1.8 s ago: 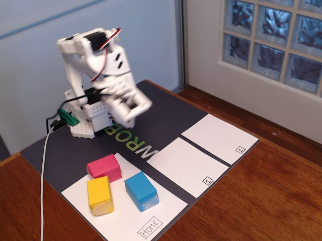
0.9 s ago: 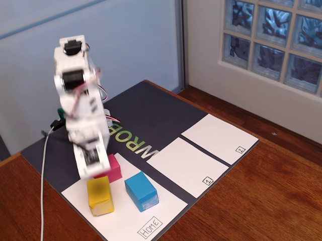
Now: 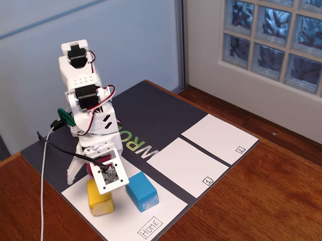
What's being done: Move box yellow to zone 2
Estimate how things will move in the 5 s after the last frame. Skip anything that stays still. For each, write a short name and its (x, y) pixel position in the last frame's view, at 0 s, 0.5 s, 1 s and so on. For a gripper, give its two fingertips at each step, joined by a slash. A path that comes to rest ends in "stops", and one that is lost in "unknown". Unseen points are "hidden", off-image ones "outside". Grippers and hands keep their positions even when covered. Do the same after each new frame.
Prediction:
yellow box: (100, 196) (100, 196) (100, 196) (100, 196) (103, 195) (100, 178) (97, 156) (120, 135) (143, 113) (170, 102) (196, 110)
gripper: (113, 176)/(74, 187) (117, 182)/(81, 193) (116, 185)/(83, 196) (115, 190)/(82, 200) (114, 194)/(89, 201) (110, 189)/(94, 193) (106, 158)/(88, 163) (134, 117)/(120, 124) (146, 97)/(136, 106) (175, 99)/(167, 108) (200, 108)/(192, 118)

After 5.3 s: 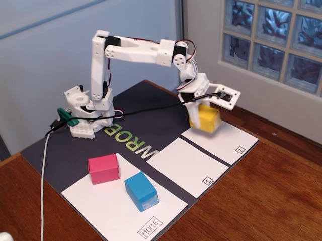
yellow box: (205, 118) (206, 125) (203, 127) stops
gripper: (209, 114)/(202, 124) (210, 120)/(203, 130) (210, 120)/(200, 134) (215, 117)/(203, 132) (212, 106)/(205, 116) (178, 115)/(178, 115) (144, 118)/(144, 118) (118, 126)/(118, 126) (119, 132)/(119, 132) (119, 141)/(119, 141) (120, 141)/(120, 141)

